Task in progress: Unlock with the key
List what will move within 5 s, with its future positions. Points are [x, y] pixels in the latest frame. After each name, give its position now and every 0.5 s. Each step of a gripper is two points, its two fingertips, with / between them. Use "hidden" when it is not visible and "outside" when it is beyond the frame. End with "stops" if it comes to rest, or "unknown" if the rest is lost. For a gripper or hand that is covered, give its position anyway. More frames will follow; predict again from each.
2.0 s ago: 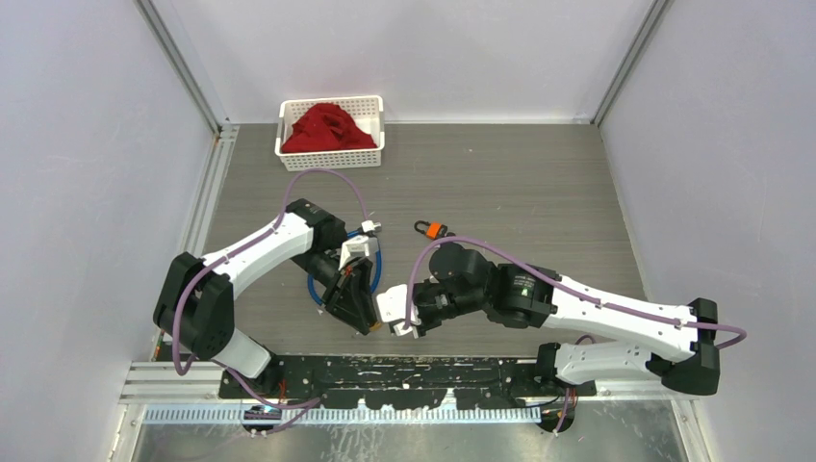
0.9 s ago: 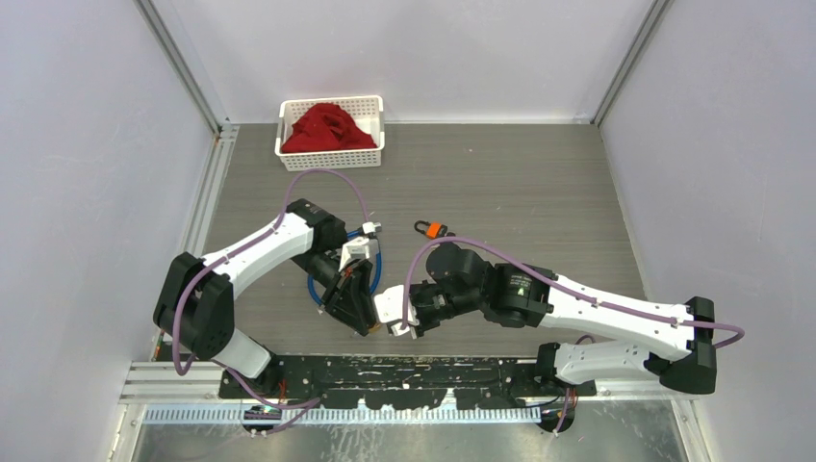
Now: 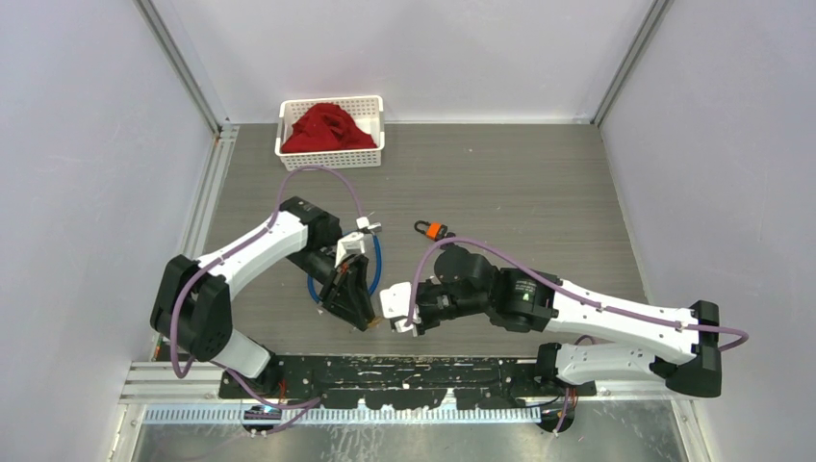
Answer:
small brass padlock: [371, 322] [369, 324] [367, 325] [367, 325] [367, 324] [367, 322] [365, 318] [363, 314] [360, 315] stops
robot's left gripper: [373, 321]/[368, 326] [370, 324]/[366, 328] [369, 325]/[365, 329] [368, 326]/[364, 330] [366, 328]/[362, 332] [370, 321]/[366, 326] [371, 314]/[366, 319] [368, 307]/[365, 311] [362, 313]/[359, 317] [360, 312]/[357, 315] [357, 306]/[354, 309]
robot's right gripper: [386, 314]/[386, 314] [385, 314]/[385, 313] [382, 317]/[382, 316] [381, 317]/[381, 316] [379, 319]/[379, 319] [383, 317]/[383, 316] [384, 310]/[383, 310] [383, 305]/[383, 305] [377, 310]/[377, 309] [376, 311]/[376, 310] [374, 303]/[374, 303]

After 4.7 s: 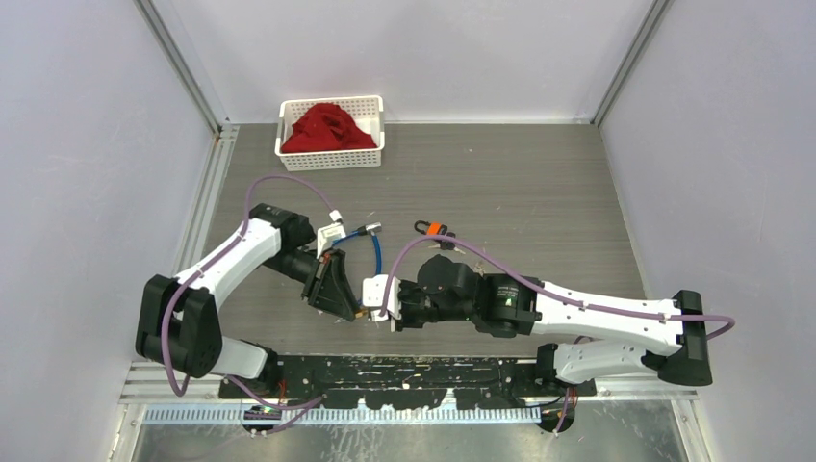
small silver key: [367, 314] [365, 311] [364, 309] [365, 308] [367, 306] [372, 306] [377, 307] stops

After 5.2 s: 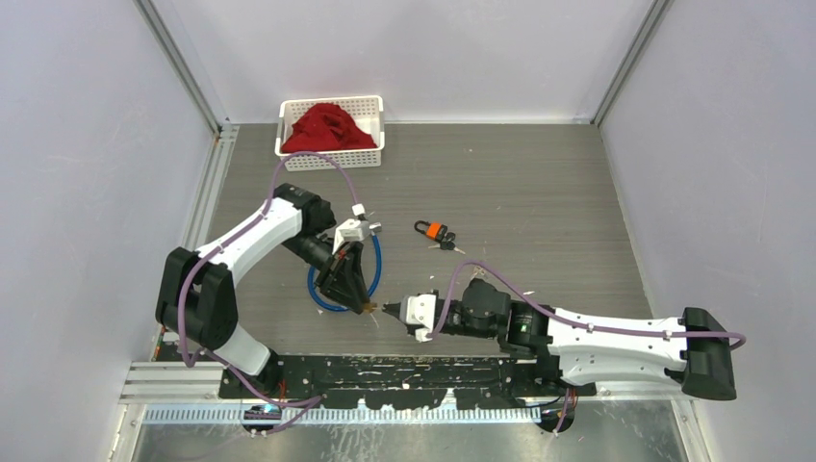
small brass padlock: [367, 306] [367, 308] [366, 310] [366, 311] [367, 309] [367, 306] [369, 306] [371, 304] [377, 293] [376, 279] [370, 291]
small silver key: [381, 308] [380, 309] [380, 310] [380, 311] [381, 307] [381, 304] [382, 302] [383, 301] [390, 300] [401, 299] [400, 288]
robot's left gripper: [368, 305]/[364, 310] [367, 307]/[364, 312] [365, 310]/[362, 315] [368, 310]/[365, 315] [369, 310]/[365, 314] [371, 304]/[368, 308] [371, 305]/[368, 309] [373, 305]/[370, 308] [389, 287]/[385, 292] [377, 277]/[373, 281] [366, 281]/[370, 298]
robot's right gripper: [382, 308]/[382, 307] [382, 309]/[382, 309] [381, 311]/[381, 310] [383, 312]/[384, 311] [384, 309]/[384, 308] [385, 301]/[385, 300] [385, 300]/[385, 300] [385, 299]/[385, 299] [380, 301]/[380, 300] [405, 290]/[405, 289] [401, 286]/[401, 286]

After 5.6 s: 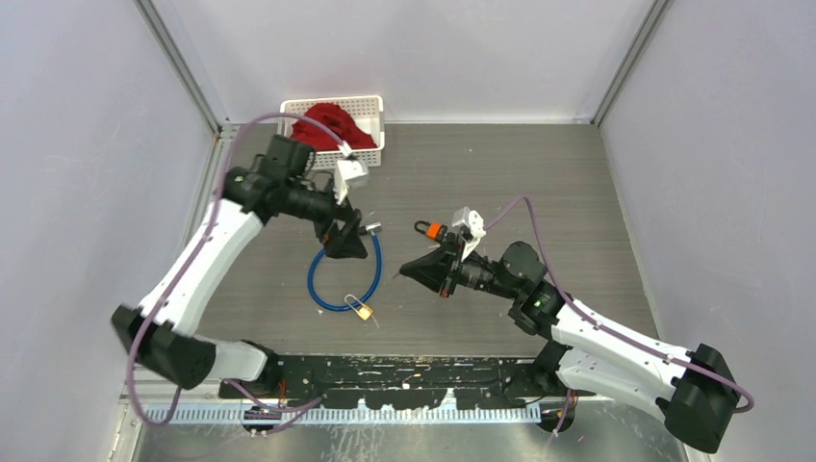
small silver key: [396, 274] [387, 255] [381, 252] [379, 254] [377, 255] [372, 261] [369, 274] [363, 278] stops
robot's left gripper: [358, 222]/[368, 254] [367, 247]/[367, 281] [376, 248]/[375, 267] [379, 256]/[377, 264] [376, 262]/[376, 263] [370, 266]/[370, 267] [363, 277]/[363, 278] stops
robot's right gripper: [401, 267]/[401, 267] [391, 245]/[391, 244] [385, 245]/[385, 244] [380, 247]/[380, 246] [379, 248]/[379, 248] [375, 256]/[376, 255] [375, 272]/[380, 249] [364, 279]/[364, 265] [364, 275]/[364, 267] [362, 274]/[361, 270] [361, 274]/[361, 273]

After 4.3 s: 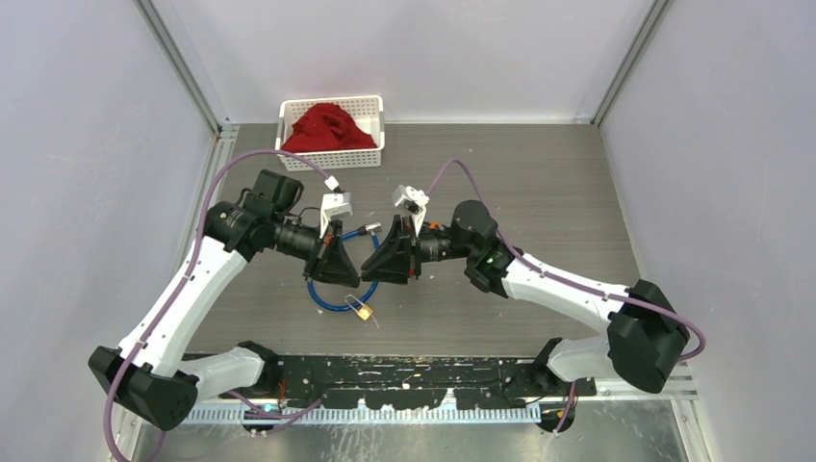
small silver key: [361, 277] [361, 277] [361, 277] [382, 273] [403, 268] [412, 267] [417, 268] [423, 270] stops
robot's left gripper: [360, 281]/[360, 282] [359, 281]/[359, 281] [359, 280]/[359, 281] [353, 264]/[357, 295] [337, 266]/[338, 300] [355, 281]/[342, 315] [366, 292]/[353, 316] [369, 287]/[354, 315] [360, 295]/[353, 306] [354, 300]/[351, 307] [349, 302]/[346, 310]
robot's right gripper: [362, 275]/[361, 267] [361, 274]/[361, 273] [361, 274]/[361, 272] [366, 266]/[366, 265] [402, 261]/[402, 260] [418, 262]/[418, 262] [420, 263]/[420, 263] [424, 263]/[425, 262] stops

